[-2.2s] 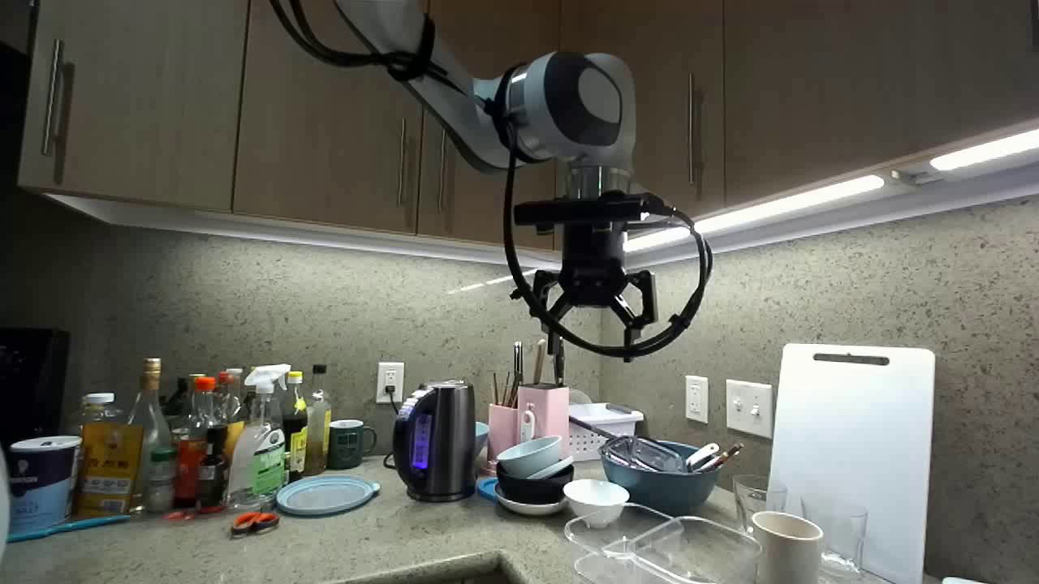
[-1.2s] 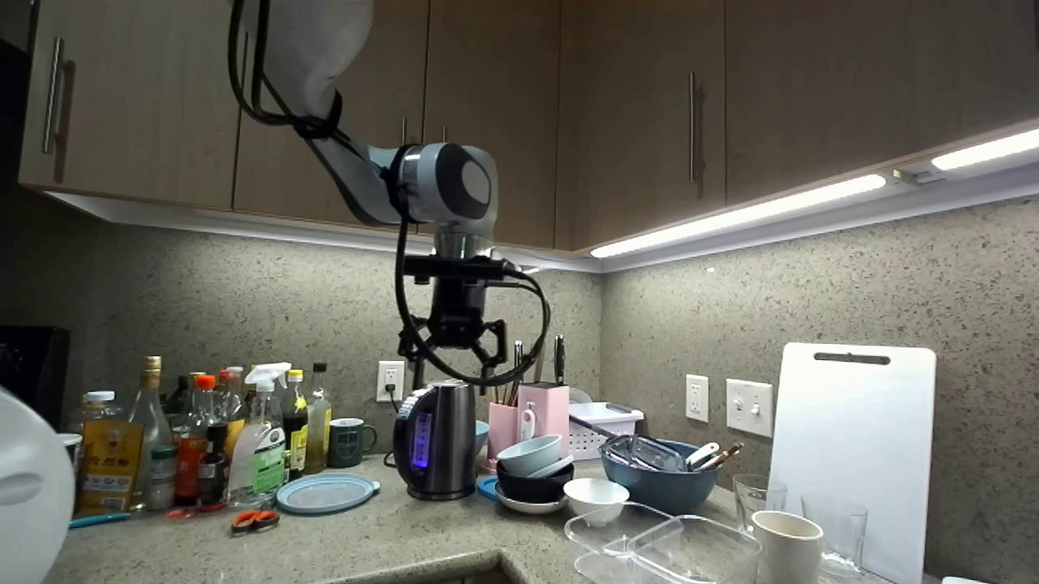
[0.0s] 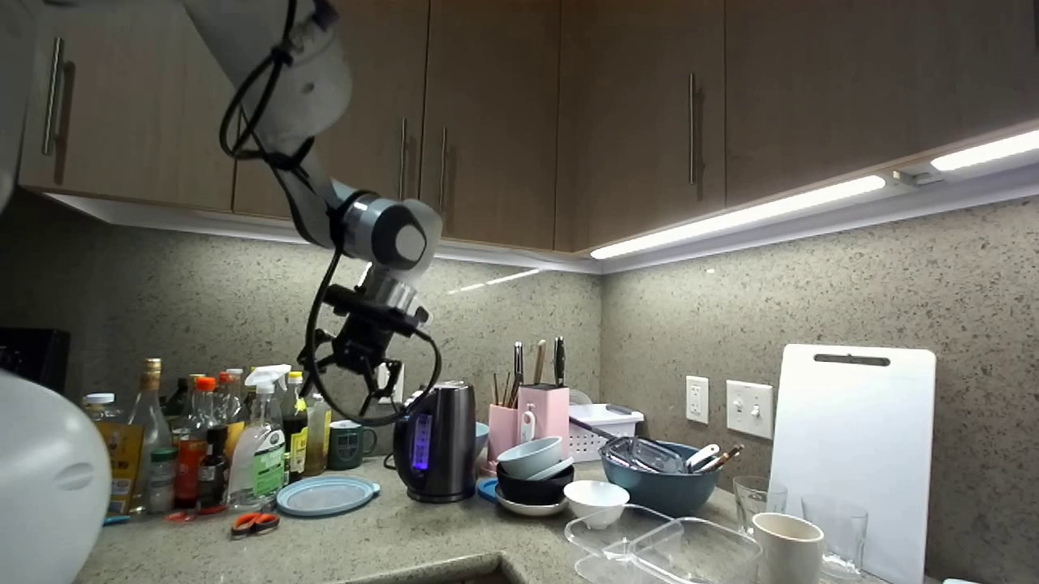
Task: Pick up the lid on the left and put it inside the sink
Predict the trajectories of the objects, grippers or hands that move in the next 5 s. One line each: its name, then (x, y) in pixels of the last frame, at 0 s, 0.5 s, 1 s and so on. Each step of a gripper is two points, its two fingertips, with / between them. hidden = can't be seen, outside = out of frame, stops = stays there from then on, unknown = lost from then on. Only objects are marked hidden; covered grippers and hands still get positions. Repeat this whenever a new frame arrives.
black two-finger gripper: (304, 397)/(362, 417) (283, 440)/(334, 453) (287, 451)/(334, 464) (306, 484)/(343, 499) (323, 505)/(349, 518) (335, 504)/(351, 511) (333, 494)/(353, 504) (330, 484)/(356, 497) (332, 482)/(358, 495) (342, 492)/(361, 500) (352, 501)/(364, 504)

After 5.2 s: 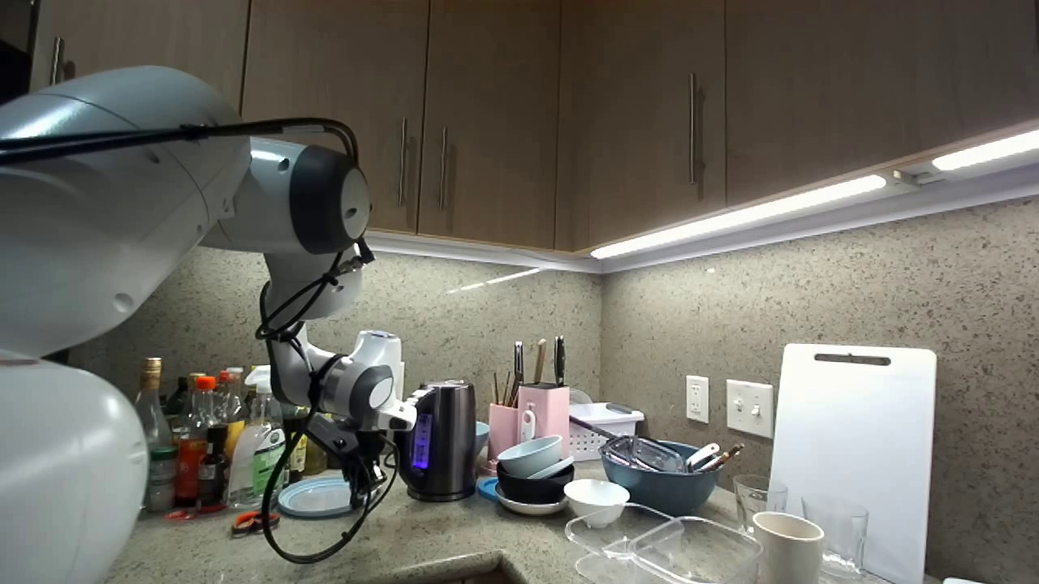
round clear lid with blue rim: (325, 496) (317, 480) (305, 460) (295, 445) (302, 433) (325, 409) (349, 384) (372, 380) (444, 372) (469, 380) (548, 389)
black two-finger gripper: (356, 505)/(365, 506) (345, 469)/(354, 471) (329, 435)/(337, 437) (311, 419)/(319, 420) (313, 410)/(321, 411) (327, 389)/(335, 388) (342, 368)/(349, 365) (359, 362)/(366, 359) (413, 353)/(422, 349) (425, 359)/(436, 354) (487, 369)/(500, 363)

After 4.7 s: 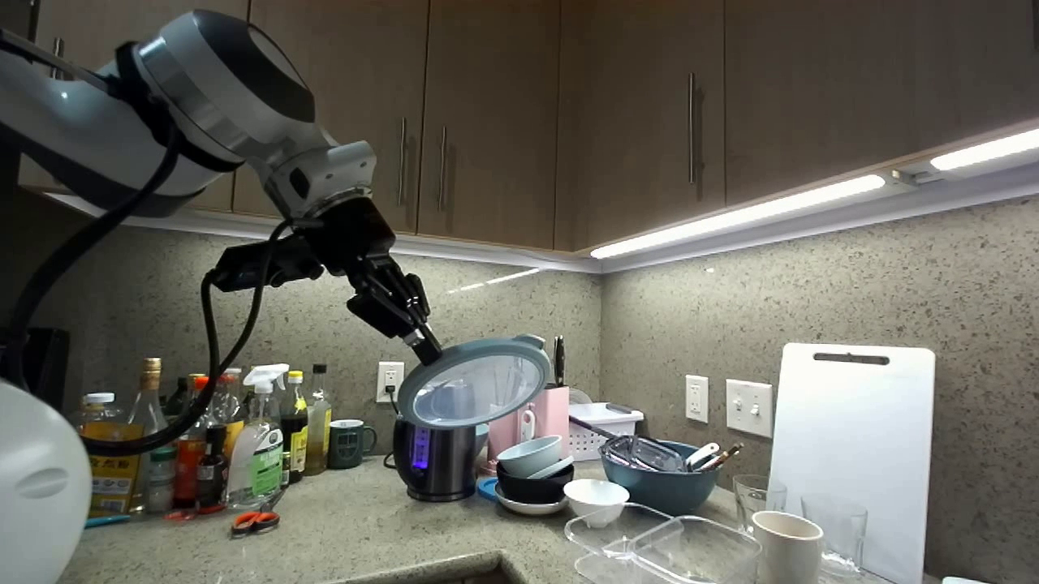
round clear lid with blue rim: (474, 383) (585, 392) (690, 410) (805, 410) (990, 388) (1008, 409) (1033, 416) (1036, 425) (1036, 457) (1031, 477) (1024, 498)
black two-finger gripper: (427, 362)/(438, 357) (516, 372)/(530, 366) (589, 383)/(607, 375) (680, 368)/(701, 360) (891, 326)/(921, 318) (914, 338)/(940, 332) (1037, 350)/(1037, 342) (1037, 364)/(1037, 356) (1037, 383)/(1037, 374) (1034, 383)/(1037, 373) (1031, 395)/(1037, 384)

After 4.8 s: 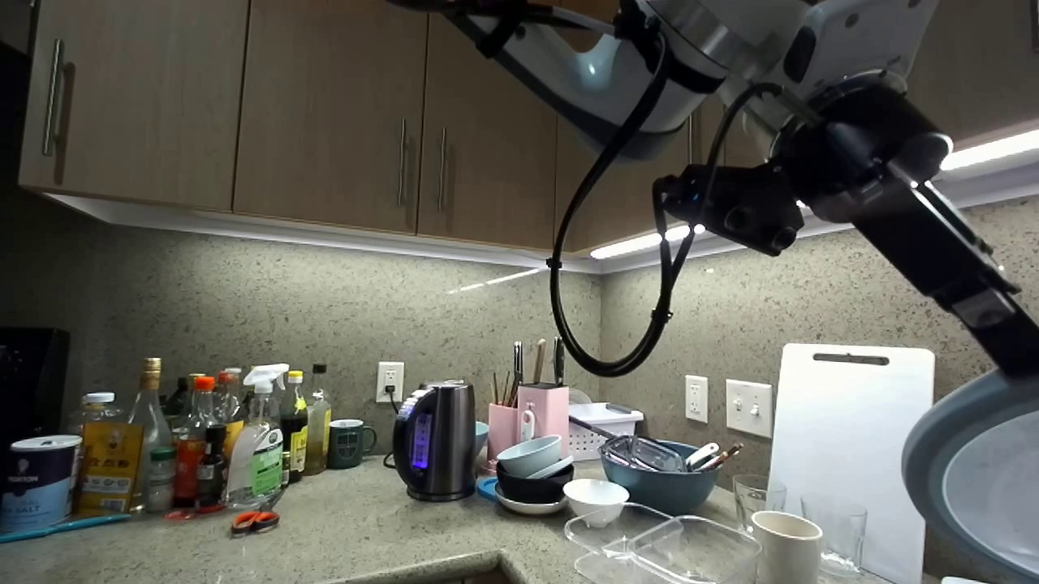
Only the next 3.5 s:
round clear lid with blue rim: (1019, 483) (1032, 520) (1034, 537) (1035, 554) (1035, 568) (1032, 577) hidden hidden
black two-finger gripper: (1026, 378)/(1037, 367) (1037, 421)/(1037, 409) (1037, 447)/(1037, 435) (1037, 472)/(1037, 460) (1037, 495)/(1037, 483) (1037, 495)/(1037, 487) (1029, 491)/(1037, 479) (1034, 464)/(1037, 456)

